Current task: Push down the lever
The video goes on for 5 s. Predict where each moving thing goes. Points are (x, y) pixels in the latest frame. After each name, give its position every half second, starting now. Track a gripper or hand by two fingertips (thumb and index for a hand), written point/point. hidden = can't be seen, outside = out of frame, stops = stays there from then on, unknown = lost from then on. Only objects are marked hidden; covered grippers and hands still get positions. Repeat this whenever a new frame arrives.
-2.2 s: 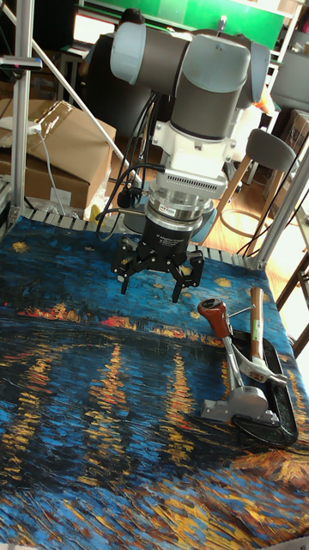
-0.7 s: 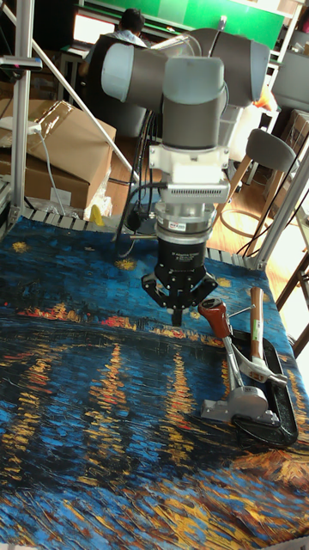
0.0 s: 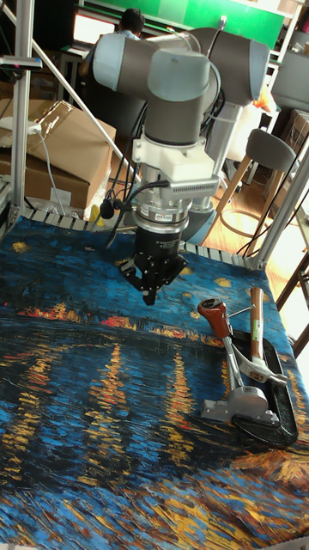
black two-finger gripper: (148, 304)/(152, 304) (163, 315)/(167, 315) (182, 329)/(186, 328) (177, 330)/(181, 328) (172, 331)/(176, 329) (163, 328)/(167, 327) (153, 326)/(157, 325) (150, 325)/(154, 324) (158, 326)/(161, 325) (168, 329)/(172, 328) (179, 333)/(183, 331)

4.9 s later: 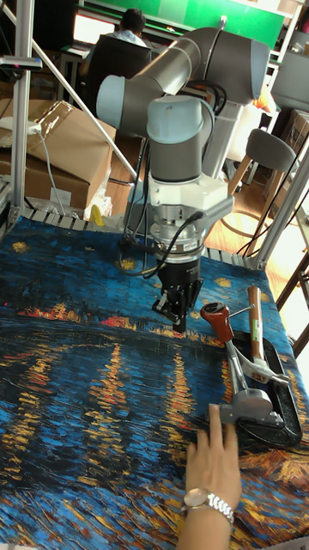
metal lever with red-brown knob: (224, 337) (223, 338) (222, 338) (224, 338) (231, 337) (244, 335) (257, 334) (272, 334) (277, 336) (283, 337) (287, 338)
black two-finger gripper: (178, 333)/(182, 331) (184, 333)/(187, 332) (190, 334)/(193, 332) (194, 333)/(198, 332) (204, 332)/(207, 331) (221, 332)/(224, 330) (238, 331)/(241, 330) (255, 330)/(258, 328) (262, 330)/(266, 328) (269, 330)/(273, 328) (274, 330)/(278, 328)
human hand with wristwatch: (237, 469)/(229, 423) (236, 466)/(226, 425) (236, 463)/(222, 427) (237, 463)/(223, 429) (238, 463)/(226, 427) (238, 463)/(229, 420) (238, 463)/(231, 414) (237, 462)/(229, 413) (236, 462)/(227, 412) (235, 461)/(224, 411) (235, 461)/(222, 410)

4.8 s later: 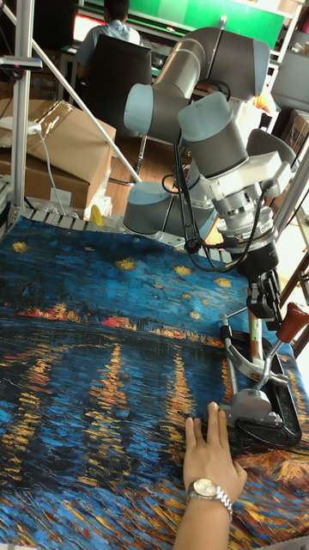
metal lever with red-brown knob: (286, 337) (288, 338) (289, 339) (290, 340) (290, 340) (290, 340) (290, 340) (291, 340) (292, 340) (293, 341) (296, 343)
black two-finger gripper: (274, 330)/(277, 328) (276, 330)/(279, 328) (277, 330)/(281, 328) (282, 327)/(285, 325) (285, 324)/(288, 322) (281, 325)/(285, 324) (278, 327)/(281, 325) (279, 330)/(282, 328) (281, 333)/(285, 331) (284, 335)/(288, 333) (291, 334)/(294, 332)

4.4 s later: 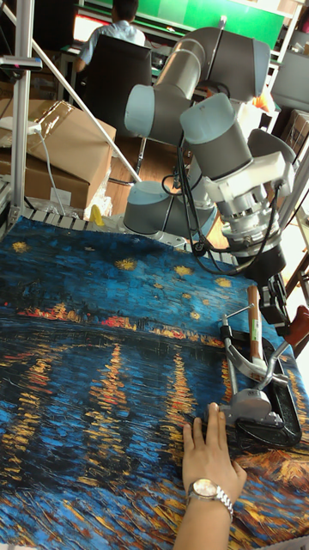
metal lever with red-brown knob: (292, 341) (295, 342) (298, 344) (301, 347) (303, 355) (305, 364) (306, 371) (307, 379) (307, 386) stops
black two-finger gripper: (283, 335)/(286, 333) (290, 334)/(293, 332) (296, 333)/(300, 331) (300, 333)/(304, 331) outside outside outside outside outside outside (305, 380)/(307, 378)

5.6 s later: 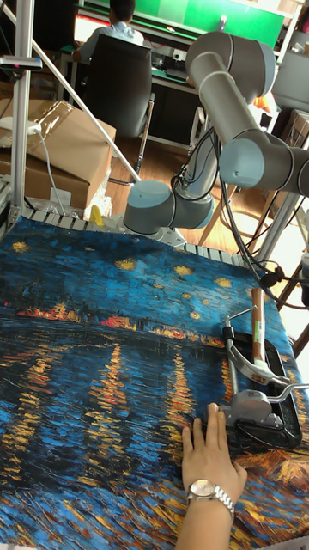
metal lever with red-brown knob: (307, 386) (307, 386) (307, 386) (307, 386) (307, 386) (307, 386) (307, 386) (307, 387) (307, 388) (305, 392) (303, 397)

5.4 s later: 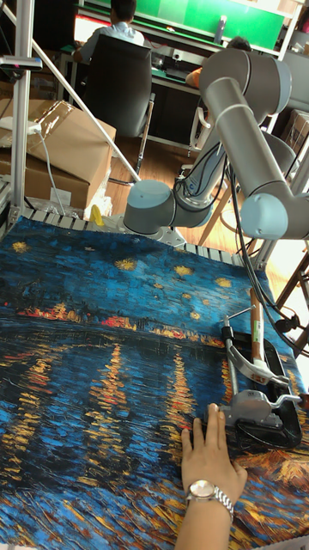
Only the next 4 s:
black two-finger gripper: outside outside (303, 396)/(307, 395) (301, 381)/(304, 380) (298, 367)/(302, 366) (296, 355)/(300, 354) (264, 350)/(268, 349) (255, 348)/(259, 348) (251, 347)/(255, 348)

